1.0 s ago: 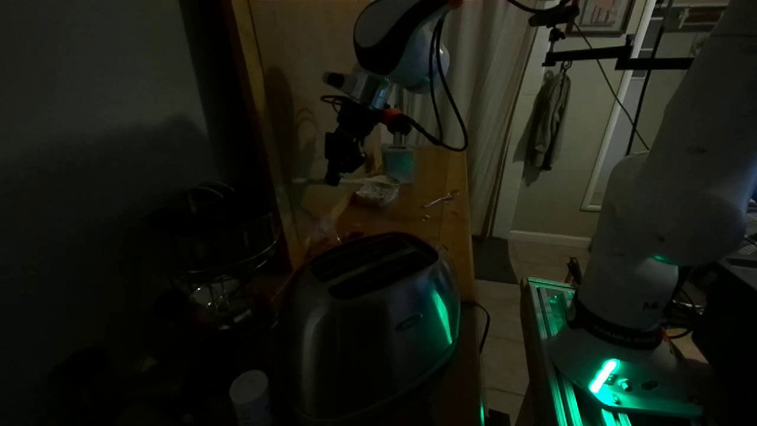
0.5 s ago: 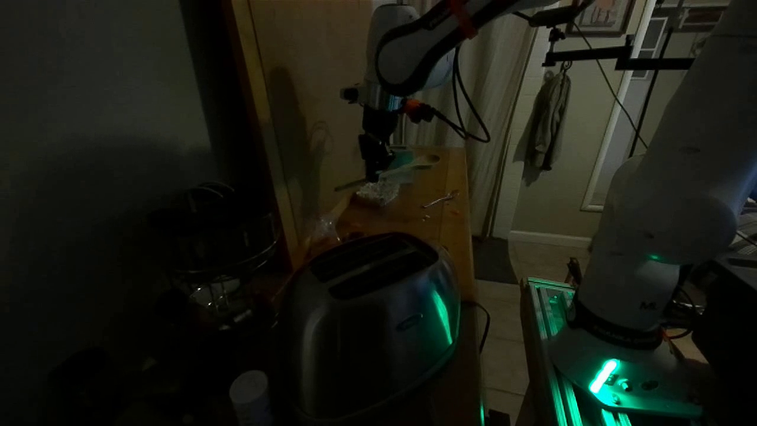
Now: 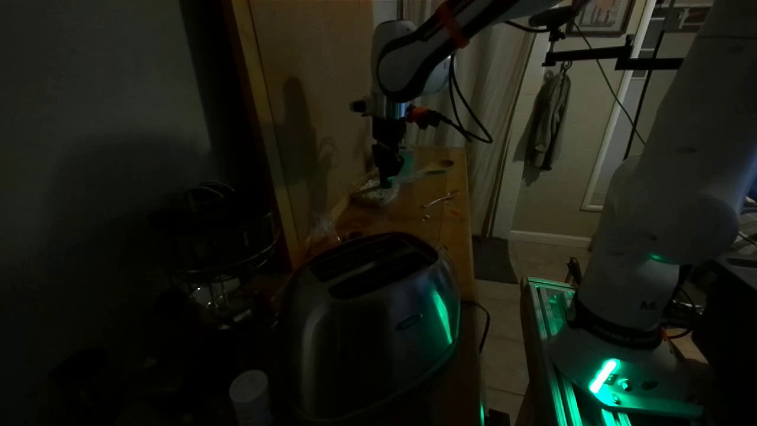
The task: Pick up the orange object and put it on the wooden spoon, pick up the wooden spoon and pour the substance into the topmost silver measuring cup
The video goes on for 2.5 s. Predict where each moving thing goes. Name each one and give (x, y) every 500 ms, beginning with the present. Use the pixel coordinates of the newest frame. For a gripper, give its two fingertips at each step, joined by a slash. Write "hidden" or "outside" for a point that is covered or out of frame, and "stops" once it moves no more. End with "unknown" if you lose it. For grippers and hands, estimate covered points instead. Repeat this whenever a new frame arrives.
wooden spoon: (405, 179) (406, 191) (408, 202) (410, 213) (412, 218) (413, 225)
gripper: (385, 185)/(387, 187) (384, 193)/(385, 196) (388, 207)/(389, 209) (387, 212)/(387, 214) (389, 217)/(389, 218) (390, 220)/(387, 225)

